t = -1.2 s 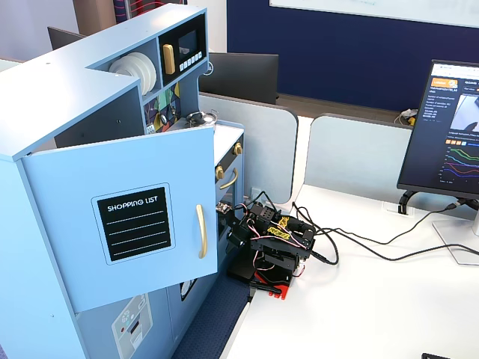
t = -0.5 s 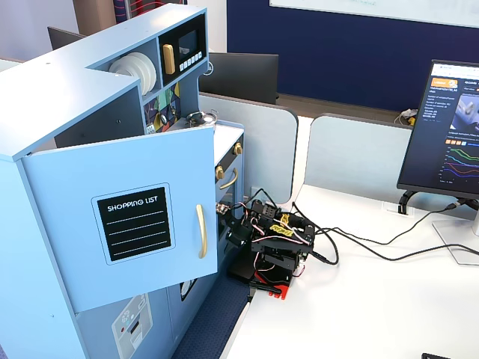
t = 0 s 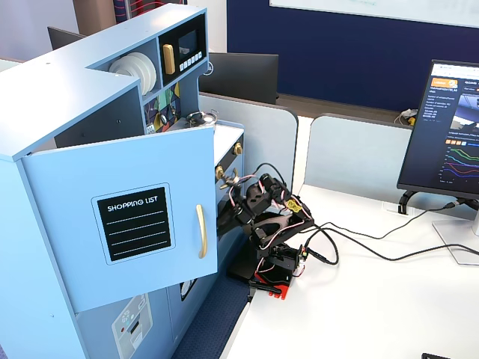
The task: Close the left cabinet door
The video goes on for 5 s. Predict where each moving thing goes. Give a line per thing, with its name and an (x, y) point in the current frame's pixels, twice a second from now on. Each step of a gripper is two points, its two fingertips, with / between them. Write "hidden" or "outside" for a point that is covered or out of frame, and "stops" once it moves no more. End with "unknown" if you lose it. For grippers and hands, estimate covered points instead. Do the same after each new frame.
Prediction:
light blue cabinet door with shopping list panel: (131, 218) (131, 218) (130, 216) (128, 213) (122, 208) (104, 197) (97, 194) stops
black robot gripper: (209, 233)/(213, 239) (226, 220)/(234, 225) (223, 220)/(233, 226) (206, 229)/(215, 236) (183, 229)/(192, 237) (148, 199)/(152, 207) (150, 188)/(151, 195) (185, 205)/(184, 211) (214, 237)/(215, 240) (225, 250)/(228, 252) (225, 251)/(228, 252)

